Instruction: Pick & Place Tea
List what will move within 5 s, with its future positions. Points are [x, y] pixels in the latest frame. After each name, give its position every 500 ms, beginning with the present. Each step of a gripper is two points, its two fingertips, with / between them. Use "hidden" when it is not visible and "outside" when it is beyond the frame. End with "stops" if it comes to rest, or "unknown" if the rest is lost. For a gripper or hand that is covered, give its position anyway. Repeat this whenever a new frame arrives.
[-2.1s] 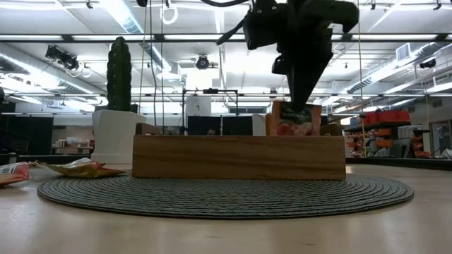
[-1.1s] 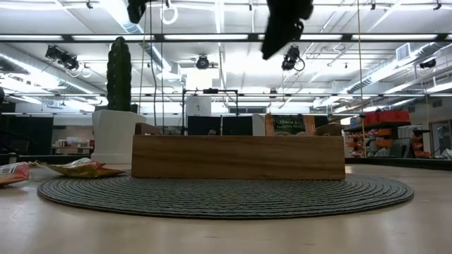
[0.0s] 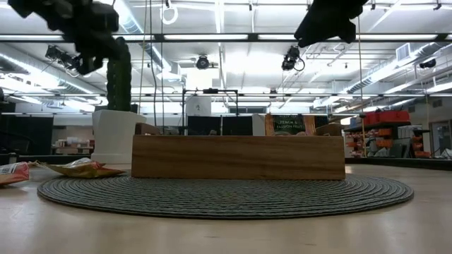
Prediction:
yellow peach tea packet: [78, 167] [78, 167] [78, 167] [78, 167] [82, 167] [83, 167] [85, 166] [93, 166] [111, 160] [143, 123] [164, 62]
robot's left gripper: [120, 60]/[120, 54] [83, 94]/[87, 88] [25, 129]/[36, 122] [2, 164]/[43, 143] [24, 164]/[58, 145] [26, 159]/[53, 145] [27, 166]/[56, 153] [55, 171]/[74, 162] [86, 157]/[87, 156] [118, 110]/[118, 110] [128, 51]/[128, 51]
robot's right gripper: [295, 38]/[298, 46] [297, 41]/[300, 48] [297, 41]/[300, 48] [296, 43]/[299, 49] [295, 45]/[298, 51] [293, 46]/[296, 51] [292, 45]/[295, 51] [292, 47]/[295, 52] [292, 46]/[295, 52] [269, 10]/[271, 23] outside/[264, 11]

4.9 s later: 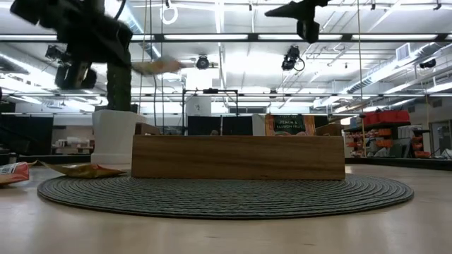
yellow peach tea packet: [160, 67] [180, 40] [208, 31] [226, 29] [229, 27] [230, 21] [232, 14] hidden hidden hidden hidden
robot's left gripper: [128, 65]/[128, 65] [148, 31]/[148, 30] [183, 34]/[183, 34] [202, 32]/[202, 32] [202, 31]/[202, 31] [203, 31]/[203, 31] [207, 9]/outside outside outside outside outside
robot's right gripper: outside/[265, 14] outside/[248, 7] [231, 7]/[233, 28] [230, 11]/[234, 38] [230, 12]/[234, 36] [232, 20]/[232, 22] outside outside outside outside outside

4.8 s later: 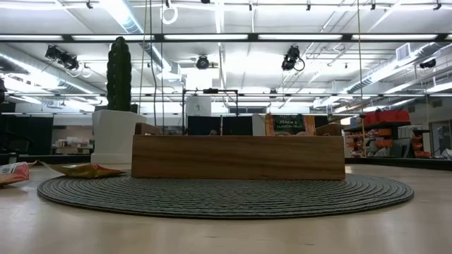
yellow peach tea packet: hidden hidden hidden [222, 13] [214, 23] [210, 27] [210, 27] [210, 27] [215, 22] [218, 6] hidden
robot's left gripper: outside outside outside [210, 14]/[210, 14] [199, 24]/[199, 24] [197, 27]/[197, 27] [197, 27]/[197, 27] [198, 23]/[197, 23] [202, 19]/[202, 18] outside outside
robot's right gripper: outside outside outside outside outside/[221, 3] [212, 5]/[213, 18] [213, 8]/[214, 16] [213, 9]/[215, 17] [215, 12]/[215, 12] outside outside

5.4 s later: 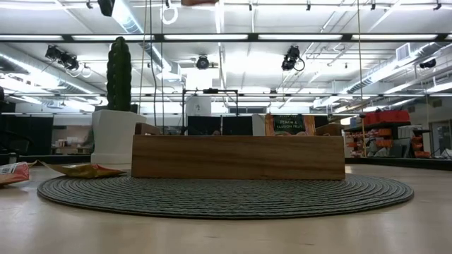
yellow peach tea packet: [200, 1] [220, 56] [238, 97] [232, 124] [229, 137] [228, 146] [227, 150] stops
robot's left gripper: outside outside outside outside outside outside [125, 20]/[125, 13] [109, 32]/[105, 25] [88, 70]/[80, 66] [72, 132]/[62, 133] [73, 148]/[43, 150]
robot's right gripper: outside [224, 43]/[224, 43] [241, 82]/[241, 82] [231, 103]/[231, 103] [238, 117]/[238, 117] [238, 118]/[241, 119] [237, 53]/[244, 61] [247, 33]/[253, 42] [262, 23]/[265, 34] [267, 14]/[270, 27] [269, 17]/[272, 29]

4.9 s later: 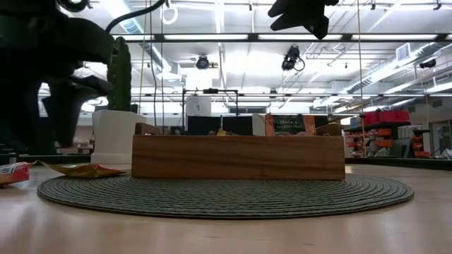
yellow and red tea packet: [82, 171] [80, 167] [79, 167] [84, 153] [108, 106] [145, 57] [174, 34] [204, 10] hidden hidden hidden
robot's left gripper: [68, 145]/[38, 146] [64, 172]/[34, 179] [50, 177]/[42, 178] [48, 156]/[48, 156] [73, 92]/[73, 92] [130, 41]/[130, 41] outside outside outside outside outside
robot's right gripper: [269, 16]/[271, 28] [271, 19]/[273, 31] [271, 20]/[273, 32] [272, 19]/[274, 31] outside/[265, 14] outside outside outside/[242, 2] outside outside outside

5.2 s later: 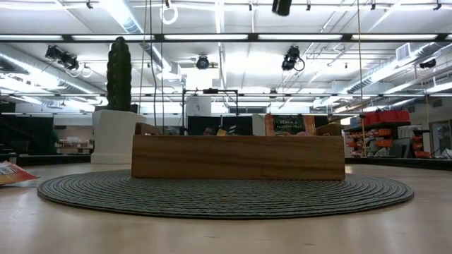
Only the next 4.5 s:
robot's left gripper: outside outside outside outside outside outside outside outside [205, 4]/outside outside
robot's right gripper: outside outside outside outside outside outside outside outside outside [235, 14]/[235, 14]

